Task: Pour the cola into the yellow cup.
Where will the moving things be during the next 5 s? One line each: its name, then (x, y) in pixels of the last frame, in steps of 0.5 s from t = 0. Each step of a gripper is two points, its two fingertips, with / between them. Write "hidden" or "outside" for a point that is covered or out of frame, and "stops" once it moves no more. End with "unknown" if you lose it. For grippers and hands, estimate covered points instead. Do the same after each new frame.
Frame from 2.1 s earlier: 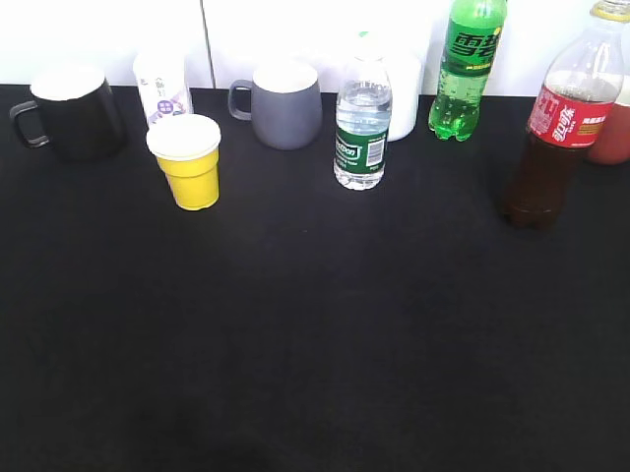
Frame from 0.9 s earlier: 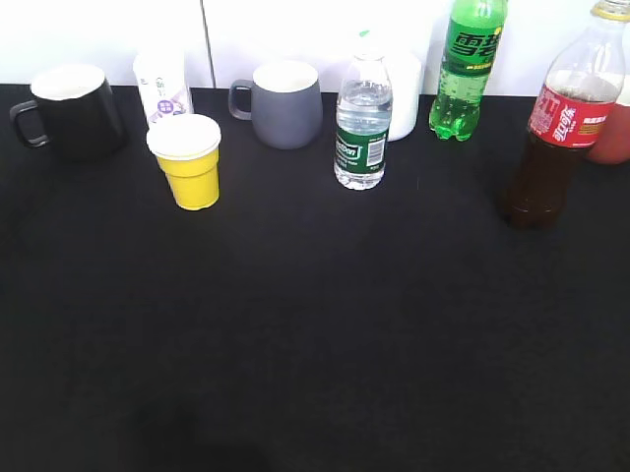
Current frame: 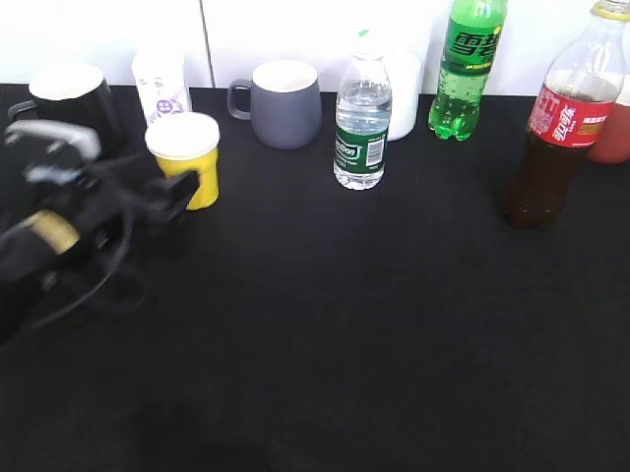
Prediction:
yellow paper cup: (185, 159) (193, 155) (196, 149) (204, 161) (205, 163) (205, 163) (205, 163) (322, 199) (420, 178) (416, 185) (412, 213)
cola bottle with red label: (565, 120) (565, 120) (565, 120) (565, 120) (565, 120) (565, 120) (560, 116) (589, 80) (593, 57) (568, 89) (563, 102)
robot's left gripper: (148, 170)/(194, 177) (199, 167)/(232, 175) (217, 155)/(241, 174) (236, 172)/(256, 196) (235, 174)/(255, 197) (235, 174)/(255, 197) (235, 174)/(255, 197) (349, 201)/(371, 238) (424, 194)/(453, 233) (417, 198)/(446, 238) (422, 218)/(448, 260)
robot's right gripper: outside outside outside outside (615, 169)/outside (520, 173)/(579, 168) (511, 152)/(545, 147) (558, 103)/(602, 78) (592, 90)/(628, 38) (599, 91)/(621, 38) (600, 91)/(620, 38)

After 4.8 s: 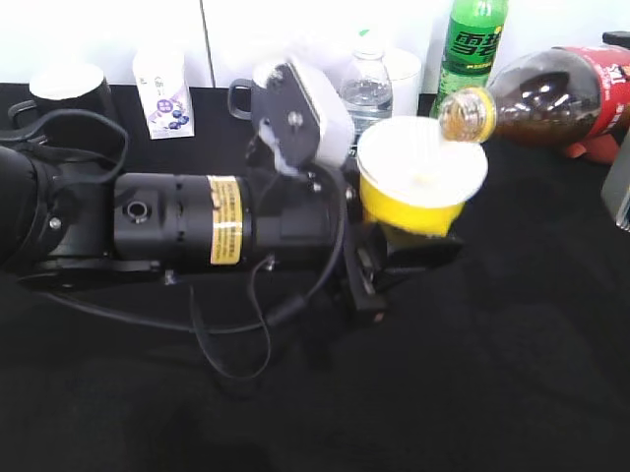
yellow paper cup: (417, 192) (407, 235) (406, 236) (406, 231) (282, 144) (212, 133) (204, 142) stops
cola bottle with red label: (565, 97) (561, 106) (560, 108) (574, 71) (589, 74) (593, 79) (595, 77) (576, 86) (553, 96) (543, 101) (541, 102)
robot's left gripper: (419, 207)/(448, 246) (407, 249)/(431, 291) (406, 249)/(430, 292) (407, 249)/(432, 291) (318, 168)/(344, 191) (203, 147)/(230, 158) (205, 159)/(243, 172) (151, 160)/(195, 180) (150, 155)/(193, 178) (89, 182)/(141, 192) outside
robot's right gripper: (600, 91)/(620, 38) (601, 91)/(619, 39) (601, 90)/(619, 39) (599, 91)/(621, 38) (556, 94)/(596, 80) (549, 84)/(588, 70) (552, 81)/(591, 68) (515, 117)/(547, 114) (492, 148)/(545, 141) (562, 208)/(628, 205) outside

